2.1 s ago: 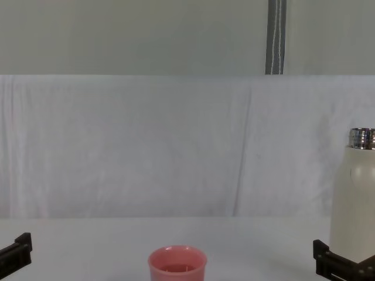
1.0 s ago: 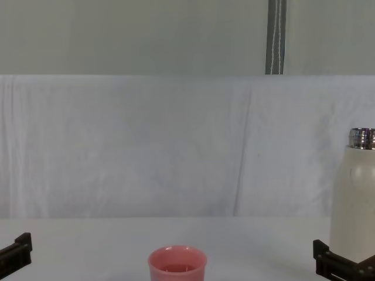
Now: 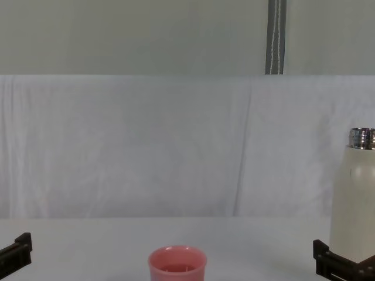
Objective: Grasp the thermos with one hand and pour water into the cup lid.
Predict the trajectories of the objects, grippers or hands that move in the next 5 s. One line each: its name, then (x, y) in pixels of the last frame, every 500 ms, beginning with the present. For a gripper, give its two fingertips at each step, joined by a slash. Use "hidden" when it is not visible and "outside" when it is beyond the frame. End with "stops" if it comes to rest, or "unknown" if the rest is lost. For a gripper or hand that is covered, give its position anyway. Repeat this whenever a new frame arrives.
cream thermos bottle: (359, 215) (359, 215) (359, 215) (359, 215) (359, 215) (359, 215) (359, 215) (360, 215) (361, 214) (362, 207) (360, 194)
robot's right gripper: (315, 240)/outside (315, 240)/outside (327, 239)/outside (336, 235)/outside (338, 222)/outside (336, 215)/outside (333, 206)/outside (330, 204)/outside (332, 204)/outside (336, 195)/outside (335, 175)/outside

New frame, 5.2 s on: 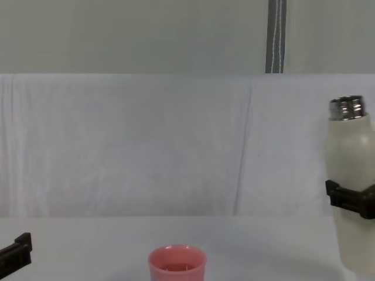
cream thermos bottle: (359, 188) (319, 184) (290, 194) (282, 204) (273, 213) (267, 221) (268, 221) (269, 221) (271, 218) (271, 212) (271, 206)
robot's right gripper: (326, 181)/(371, 167) (285, 186)/(321, 154) (260, 203)/(285, 158) (241, 218)/(259, 168) (238, 236)/(253, 183) (246, 247)/(258, 193) (249, 248)/(260, 194) (252, 247)/(259, 192) (253, 245)/(258, 190) (255, 236)/(258, 182) (256, 230)/(257, 177)

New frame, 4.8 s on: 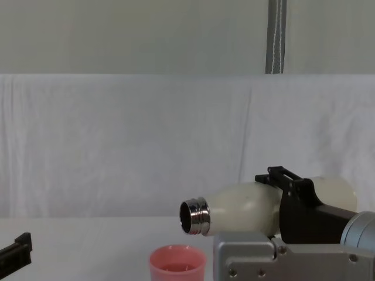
cream thermos bottle: (271, 207) (271, 204) (272, 203) (273, 203) (270, 205) (270, 197) (275, 184) (291, 173) (306, 171) (325, 173) (333, 178)
robot's right gripper: (255, 232)/(258, 178) (256, 230)/(256, 176) (257, 229)/(258, 175) (258, 229)/(258, 175) (252, 229)/(258, 175) (249, 221)/(261, 167) (254, 202)/(275, 150) (265, 182)/(296, 137) (275, 178)/(313, 139) (290, 175)/(334, 145) (301, 179)/(347, 154)

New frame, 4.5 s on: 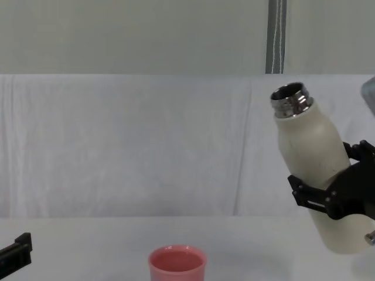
cream thermos bottle: (325, 173) (333, 178) (341, 183) (348, 188) (351, 192) (349, 196) (344, 201) (343, 207) (343, 211) stops
robot's right gripper: (290, 175)/(334, 145) (301, 179)/(347, 154) (310, 177)/(357, 163) (319, 177)/(366, 168) (324, 183)/(370, 176) (317, 185)/(363, 178) (313, 191)/(359, 184) (314, 197)/(360, 192) (312, 201)/(357, 197) (314, 204)/(359, 201) (315, 202)/(359, 199)

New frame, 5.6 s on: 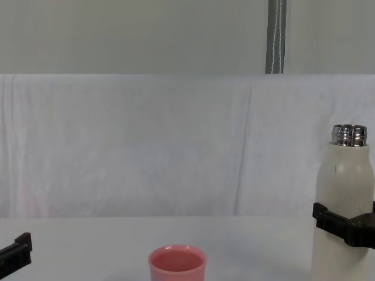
robot's right gripper: (315, 203)/(359, 200) (314, 203)/(361, 200) (314, 202)/(361, 199) (317, 202)/(364, 199) (320, 203)/(367, 200) (324, 206)/(374, 202) (332, 208)/outside (335, 207)/outside (335, 222)/outside (316, 234)/(368, 225) (298, 254)/(350, 244)

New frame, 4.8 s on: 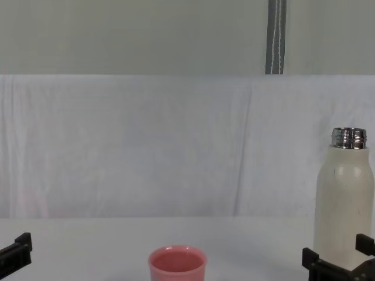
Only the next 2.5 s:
robot's right gripper: (304, 247)/(355, 237) (294, 255)/(345, 245) stops

